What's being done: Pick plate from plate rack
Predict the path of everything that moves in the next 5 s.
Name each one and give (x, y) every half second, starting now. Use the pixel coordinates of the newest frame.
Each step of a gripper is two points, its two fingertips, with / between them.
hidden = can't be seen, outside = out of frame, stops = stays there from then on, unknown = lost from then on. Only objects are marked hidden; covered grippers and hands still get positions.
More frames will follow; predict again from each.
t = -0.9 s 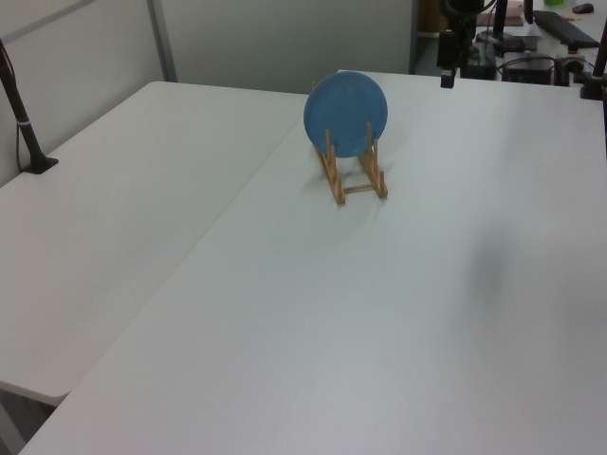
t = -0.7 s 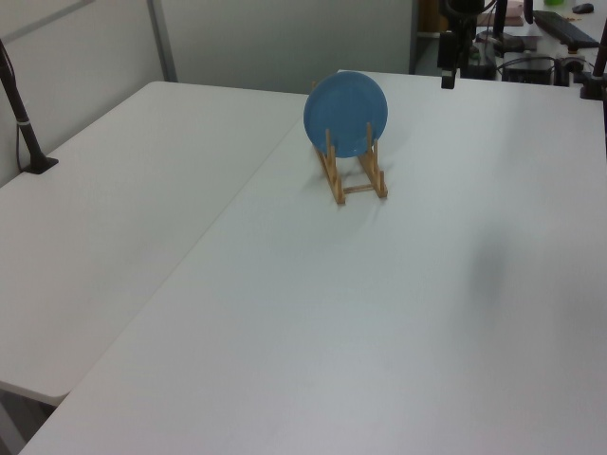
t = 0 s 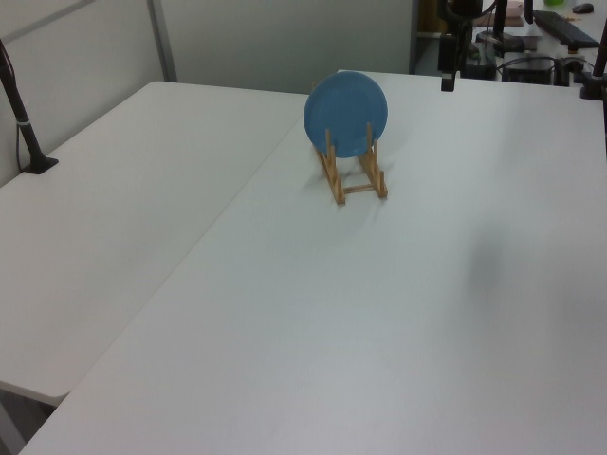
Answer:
blue plate: (345, 114) (345, 114) (345, 114) (344, 114) (345, 115) (343, 110) (346, 84) (365, 95) (432, 151) (491, 194) (516, 215)
gripper: (458, 71)/(447, 90) (427, 54)/(416, 74) (394, 53)/(384, 73) (376, 80)/(372, 91) (370, 73)/(366, 83) (364, 75)/(363, 78) (362, 46)/(361, 48) (384, 62)/(383, 64) (428, 122)/(429, 123) (467, 176)/(469, 177) (483, 200)/(485, 200)

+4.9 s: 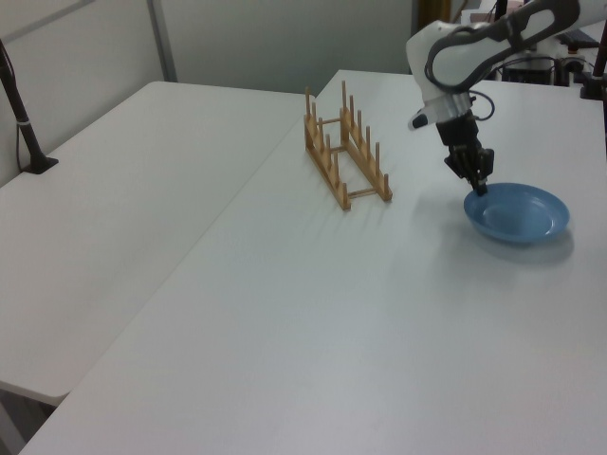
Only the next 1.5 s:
gripper: (482, 194)/(484, 194) (476, 201)/(482, 201) (445, 153)/(457, 162) (447, 101)/(441, 122)

